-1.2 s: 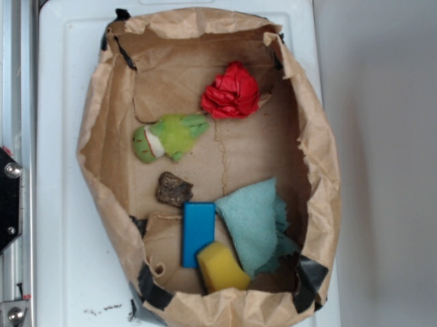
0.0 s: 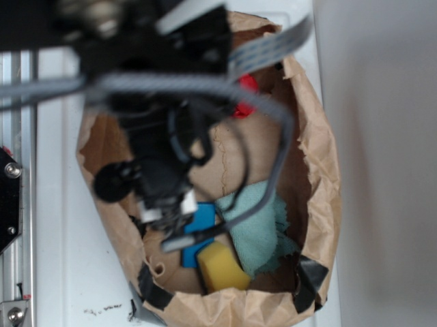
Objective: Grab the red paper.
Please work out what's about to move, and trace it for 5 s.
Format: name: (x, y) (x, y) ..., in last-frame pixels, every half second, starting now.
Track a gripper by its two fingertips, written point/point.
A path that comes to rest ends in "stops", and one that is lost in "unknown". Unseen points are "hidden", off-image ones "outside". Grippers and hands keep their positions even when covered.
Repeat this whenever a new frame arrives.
crumpled red paper: (231, 92) (231, 92) (231, 92) (231, 92) (231, 92) (231, 92) (231, 92) (231, 92) (231, 92) (234, 89) (245, 86)
black robot gripper: (130, 128)/(198, 112) (155, 123)/(222, 105) (181, 118)/(247, 97) (218, 111)/(280, 89) (216, 105)/(276, 85) (208, 100)/(267, 80) (208, 99)/(266, 78) (207, 99)/(266, 78) (203, 99)/(262, 80) (208, 97)/(264, 79) (223, 94)/(272, 77)

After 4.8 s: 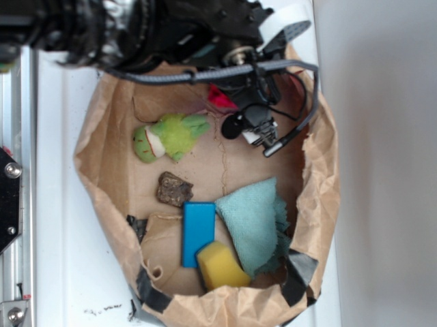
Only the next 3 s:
crumpled red paper: (236, 87) (255, 85) (255, 89) (245, 97) (234, 104) (222, 111) (214, 115)
black robot gripper: (216, 95)/(268, 77) (231, 94)/(275, 78) (232, 97)/(266, 84) (217, 104)/(251, 91) (201, 110)/(236, 97) (184, 115)/(222, 103) (173, 119)/(213, 107)

